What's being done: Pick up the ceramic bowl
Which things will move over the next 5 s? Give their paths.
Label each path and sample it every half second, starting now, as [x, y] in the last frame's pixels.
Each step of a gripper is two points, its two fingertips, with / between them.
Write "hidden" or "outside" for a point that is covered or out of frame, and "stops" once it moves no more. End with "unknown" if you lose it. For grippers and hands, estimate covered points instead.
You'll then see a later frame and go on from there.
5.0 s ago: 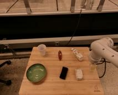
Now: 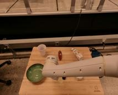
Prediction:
robot's right gripper: [61, 80]/[50, 72] [59, 83]/[48, 74] [58, 85]/[46, 77] [57, 87]/[46, 79] [56, 88]/[47, 81] [52, 86]/[50, 84] [51, 86]/[50, 85] [51, 86]/[50, 85] [52, 87]/[48, 85] [51, 84]/[40, 79] [48, 80]/[35, 74]

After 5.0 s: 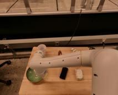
green ceramic bowl: [36, 73] [37, 74] [37, 74] [37, 75] [37, 75] [38, 76] [38, 76] [38, 77] [38, 77] [39, 78] [39, 78]
robot's right gripper: [48, 80]/[35, 74] [46, 79]/[34, 73] [47, 77]/[36, 72] [47, 75]/[41, 73] [45, 75]/[44, 75] [46, 74]/[45, 73] [46, 74]/[45, 74] [46, 74]/[46, 74] [47, 75]/[46, 75] [47, 75]/[46, 75] [47, 77]/[46, 76]

